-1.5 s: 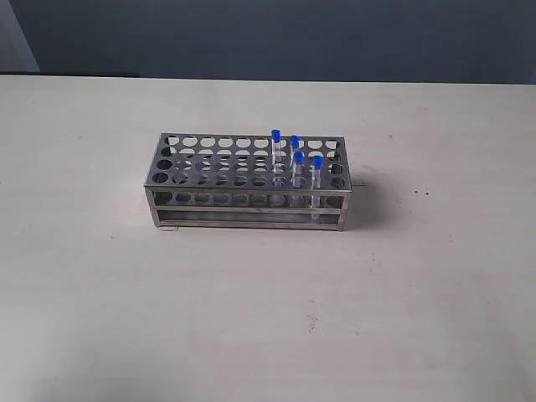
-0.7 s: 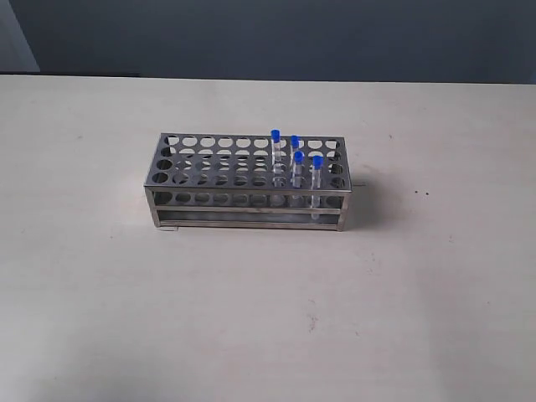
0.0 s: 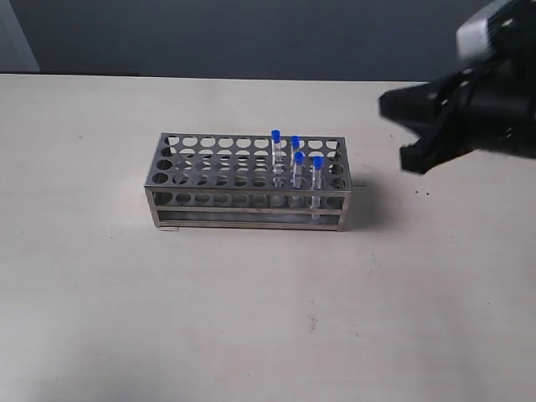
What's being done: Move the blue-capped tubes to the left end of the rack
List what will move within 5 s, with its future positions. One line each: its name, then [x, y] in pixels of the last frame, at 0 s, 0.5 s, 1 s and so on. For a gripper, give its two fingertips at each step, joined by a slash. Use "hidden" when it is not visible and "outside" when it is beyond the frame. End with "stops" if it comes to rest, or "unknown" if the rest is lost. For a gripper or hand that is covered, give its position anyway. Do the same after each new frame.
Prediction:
robot's right gripper: [377, 109]/[377, 109] outside outside outside [426, 2]/[426, 2] [362, 137]/[371, 133] [330, 169]/[354, 155] [314, 166]/[337, 151] [311, 171]/[333, 155] [303, 167]/[325, 151] [308, 174]/[316, 168]

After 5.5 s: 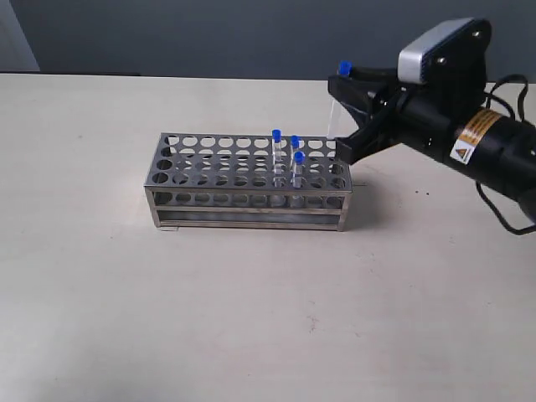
blue-capped clear tube: [338, 100] [209, 44] [156, 95] [160, 110] [165, 116] hidden hidden [174, 146] stops
robot's right gripper: [329, 86]/[339, 79] [193, 26]/[205, 18] [142, 81]/[152, 74] [147, 90]/[156, 84] [158, 110]/[167, 104] [162, 121]/[176, 114] [168, 74]/[192, 61] [265, 76]/[292, 61] [301, 142]/[327, 131] [281, 145]/[305, 135] [282, 166]/[305, 157]

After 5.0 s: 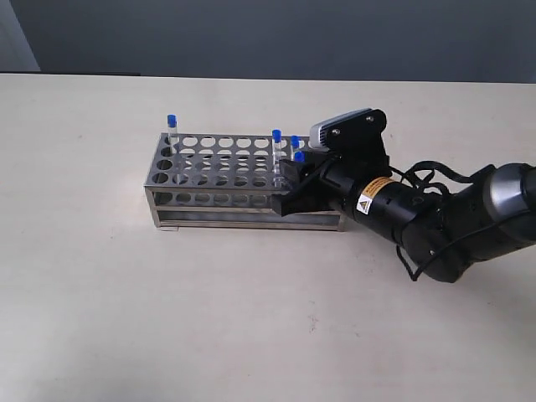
blue-capped clear tube: [297, 180] [298, 172] [264, 50] [202, 94] [165, 125] [165, 137] [170, 158] [173, 164] stops
robot's right gripper: [282, 166]/[305, 157] [292, 157]/[302, 153] [257, 32]/[269, 26] [169, 67]/[180, 61] [148, 108]/[158, 102] [150, 120]/[160, 114] [158, 146]/[167, 139] [149, 133]/[171, 118] [291, 83]/[319, 70] [287, 129]/[312, 118] [278, 140]/[302, 131]

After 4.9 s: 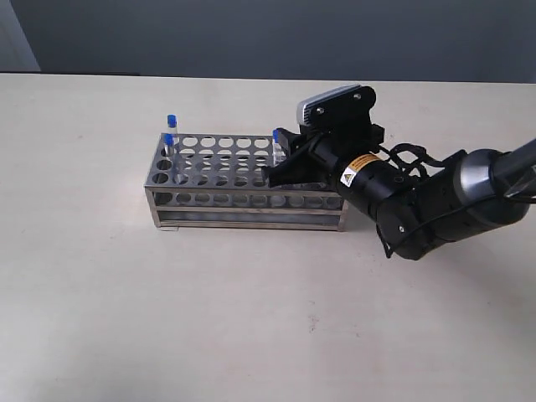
blue-capped clear tube: hidden [296, 162] [290, 121] [242, 65] [164, 135] [159, 143] [163, 135] [164, 149] [165, 160] hidden [169, 171]
robot's right gripper: [278, 136]/[302, 126] [287, 145]/[297, 141] [289, 99]/[300, 94] [214, 16]/[227, 10] [143, 122]/[154, 114] [139, 129]/[150, 122] [141, 103]/[152, 97] [147, 130]/[157, 124] [147, 139]/[157, 133] [145, 114]/[163, 102] [263, 66]/[296, 51]

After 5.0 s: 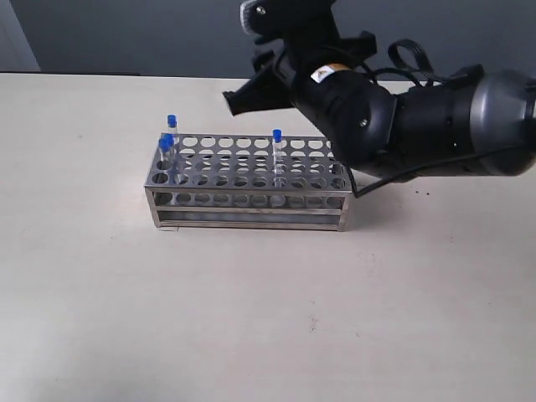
blue-capped clear tube: [277, 163] [277, 163] [278, 163] [280, 145] hidden hidden hidden [153, 149] hidden hidden [166, 185]
robot's right gripper: [256, 58]/[288, 43] [262, 113]/[293, 100] [262, 135]/[289, 124] [270, 128]/[279, 124] [241, 50]/[253, 45] [165, 97]/[176, 91] [133, 98]/[144, 92] [133, 123]/[143, 117] [142, 152]/[151, 146] [138, 155]/[158, 142] outside

